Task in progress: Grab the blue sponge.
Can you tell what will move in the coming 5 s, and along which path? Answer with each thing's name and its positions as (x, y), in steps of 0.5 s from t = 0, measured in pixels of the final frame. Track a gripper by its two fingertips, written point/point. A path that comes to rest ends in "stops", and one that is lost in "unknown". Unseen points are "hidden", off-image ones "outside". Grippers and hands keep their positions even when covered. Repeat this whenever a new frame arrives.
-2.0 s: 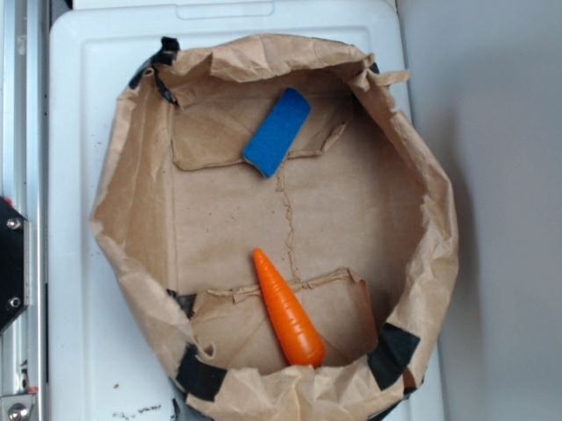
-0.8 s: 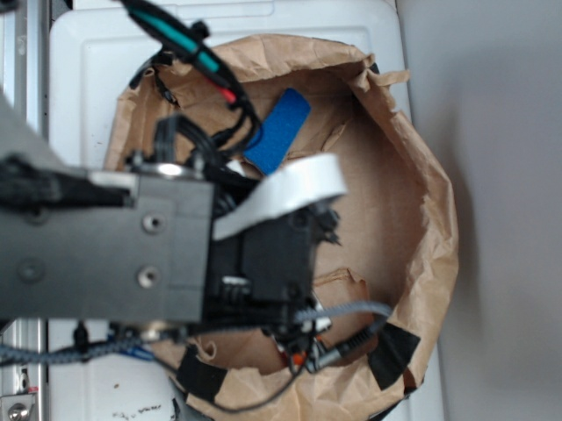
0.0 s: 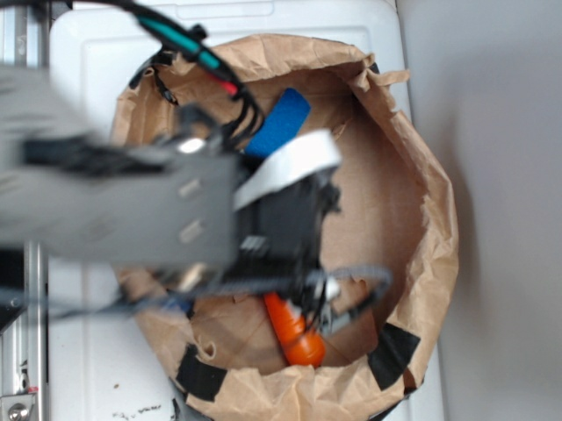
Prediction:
black robot gripper: (248, 158)/(321, 285) (286, 143)/(337, 243) (334, 145)/(373, 226) (297, 141)/(348, 250) (281, 132)/(342, 268) (273, 123)/(337, 255) (281, 118)/(350, 239) (252, 96)/(303, 211) (237, 81)/(281, 183) (243, 84)/(288, 177) (237, 92)/(277, 186)

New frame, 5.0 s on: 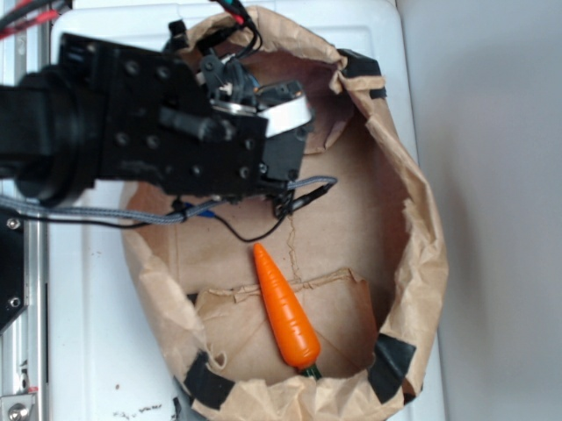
black robot gripper: (237, 92)/(277, 186) (226, 67)/(261, 168) (244, 73)/(284, 165) (251, 82)/(288, 169) (252, 72)/(277, 155) (253, 62)/(279, 142) (250, 48)/(283, 123) (243, 70)/(271, 148) (236, 92)/(259, 172) (236, 110)/(255, 183) (241, 114)/(257, 175)

